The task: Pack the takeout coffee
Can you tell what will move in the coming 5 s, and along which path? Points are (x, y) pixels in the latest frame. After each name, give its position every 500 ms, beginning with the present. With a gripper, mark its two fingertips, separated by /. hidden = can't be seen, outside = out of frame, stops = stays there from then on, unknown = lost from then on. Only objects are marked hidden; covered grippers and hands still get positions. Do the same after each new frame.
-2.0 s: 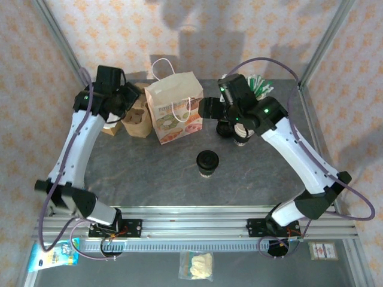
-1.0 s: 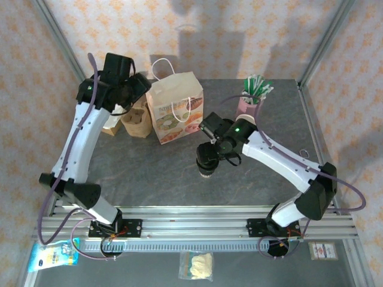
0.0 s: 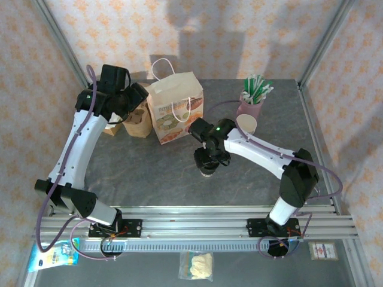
black lidded coffee cup: (208, 163) (223, 162) (239, 162) (245, 161) stops
printed paper bag: (176, 108) (176, 108) (176, 108) (176, 108) (176, 108) (176, 108) (177, 108) (183, 113) (187, 124) (192, 134) (195, 143)
robot's left gripper: (130, 108)/(143, 95) (129, 110)/(142, 96) (130, 110)/(143, 96) (130, 110)/(143, 96) (127, 101)/(141, 87) (140, 107)/(155, 98) (154, 107)/(157, 105) (170, 116)/(170, 116) (173, 145)/(174, 144) (165, 124)/(178, 114) (168, 107)/(190, 114)
robot's right gripper: (202, 164)/(219, 159) (204, 163)/(219, 159) (231, 158)/(246, 158) (237, 160)/(256, 160) (231, 139)/(254, 141) (227, 117)/(249, 120) (232, 124)/(253, 126) (238, 123)/(259, 126) (233, 116)/(253, 122) (227, 110)/(248, 116) (226, 105)/(246, 112)

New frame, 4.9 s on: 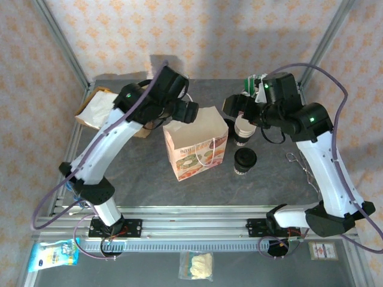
robot's left gripper: (167, 103)/(190, 110) (174, 110)/(191, 116) (183, 122)/(186, 123) (175, 128)/(175, 128) (173, 134)/(173, 134) (163, 124)/(181, 119) (116, 113)/(120, 94) (121, 112)/(129, 98) (111, 114)/(123, 110) (116, 115)/(125, 112) (120, 114)/(126, 113)
robot's right gripper: (226, 107)/(247, 114) (222, 110)/(241, 118) (224, 109)/(243, 117) (223, 119)/(241, 125) (212, 122)/(228, 127) (212, 112)/(231, 118) (212, 109)/(232, 115) (220, 105)/(240, 110) (215, 108)/(234, 112) (214, 110)/(233, 115) (214, 112)/(233, 116)

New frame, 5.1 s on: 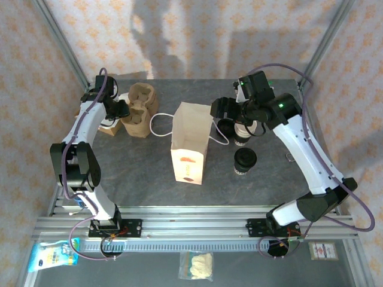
robot's left gripper: (121, 114)/(126, 113) (123, 113)/(124, 112) (119, 111)/(127, 108) (123, 111)/(129, 109) (125, 110)/(128, 110) (128, 110)/(128, 110) (130, 103)/(130, 103) (130, 99)/(130, 99) (129, 95)/(129, 95) (130, 102)/(130, 102) (125, 105)/(130, 101)

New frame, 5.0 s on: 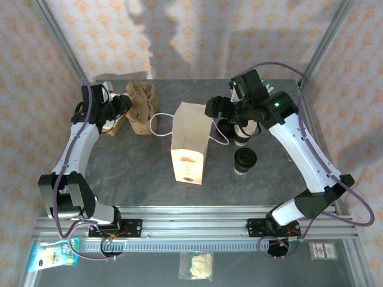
brown pulp cup carrier: (138, 102) (138, 102) (137, 102) (128, 83) (134, 68) (164, 99) (179, 108) (180, 105) (183, 108) (184, 109) (187, 110)
robot's left gripper: (125, 105)/(130, 102) (124, 107)/(132, 102) (132, 107)/(133, 107) (128, 99)/(128, 99) (128, 78)/(128, 78) (153, 108)/(153, 108) (167, 115)/(167, 115) (170, 113)/(170, 114) (171, 116)/(172, 116) (172, 116)/(172, 116) (167, 114)/(175, 116)
robot's right gripper: (209, 111)/(228, 117) (207, 112)/(226, 117) (206, 113)/(225, 119) (205, 103)/(224, 109) (209, 102)/(224, 86) (198, 96)/(209, 69) (179, 110)/(185, 87) (179, 112)/(186, 92) (179, 114)/(184, 99) (179, 111)/(182, 100) (181, 108)/(183, 101)

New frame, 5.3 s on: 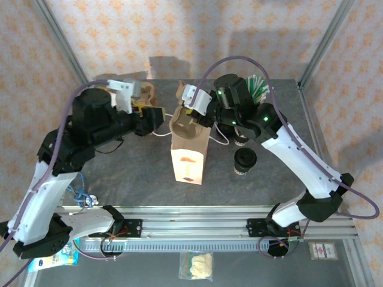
printed paper bag: (191, 142) (191, 142) (191, 142) (191, 144) (192, 146) (192, 146) (195, 146) (198, 145) (201, 144) (202, 149) (199, 150)
brown pulp cup carrier: (189, 111) (190, 117) (190, 123) (190, 130) (191, 137) (191, 141) (194, 142) (197, 142) (200, 142) (203, 146) (199, 150)
robot's left gripper: (151, 108)/(164, 110) (157, 129)/(169, 128) (157, 131)/(168, 128) (149, 128)/(160, 124) (163, 124)/(167, 122) (166, 119)/(166, 119) (165, 112)/(165, 112) (171, 117)/(179, 114) (186, 115)/(191, 114) (182, 120)/(182, 120) (181, 118)/(181, 118)
robot's right gripper: (188, 108)/(191, 101) (195, 115)/(198, 108) (190, 119)/(193, 113) (190, 130)/(191, 124) (195, 134)/(197, 128) (192, 139)/(194, 133) (199, 146)/(200, 140) (195, 139)/(197, 134) (202, 143)/(203, 138) (202, 140)/(203, 136) (204, 144)/(205, 139)

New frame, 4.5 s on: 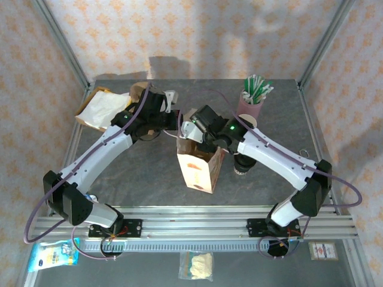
printed paper bag: (202, 149) (199, 150) (200, 152) (200, 153) (195, 152) (192, 151) (193, 152) (197, 152) (198, 149) (194, 145) (191, 144)
brown pulp cup carrier: (203, 146) (199, 150) (199, 158) (200, 159) (196, 159) (193, 160) (194, 160) (198, 158) (199, 154) (194, 151) (191, 151)
robot's left gripper: (182, 120)/(182, 120) (181, 118)/(181, 118) (179, 118)/(179, 118) (178, 122)/(179, 122) (176, 122)/(176, 122) (176, 121)/(176, 121) (176, 121)/(176, 121) (172, 120)/(172, 120) (170, 120)/(170, 120) (172, 113)/(173, 113) (172, 113)/(172, 113)
robot's right gripper: (202, 140)/(203, 136) (204, 144)/(205, 140) (202, 150)/(203, 146) (202, 156)/(203, 152) (198, 154)/(199, 149) (194, 153)/(194, 147) (196, 153)/(196, 147) (201, 151)/(201, 145) (209, 147)/(210, 141) (195, 146)/(195, 140) (195, 150)/(195, 144)

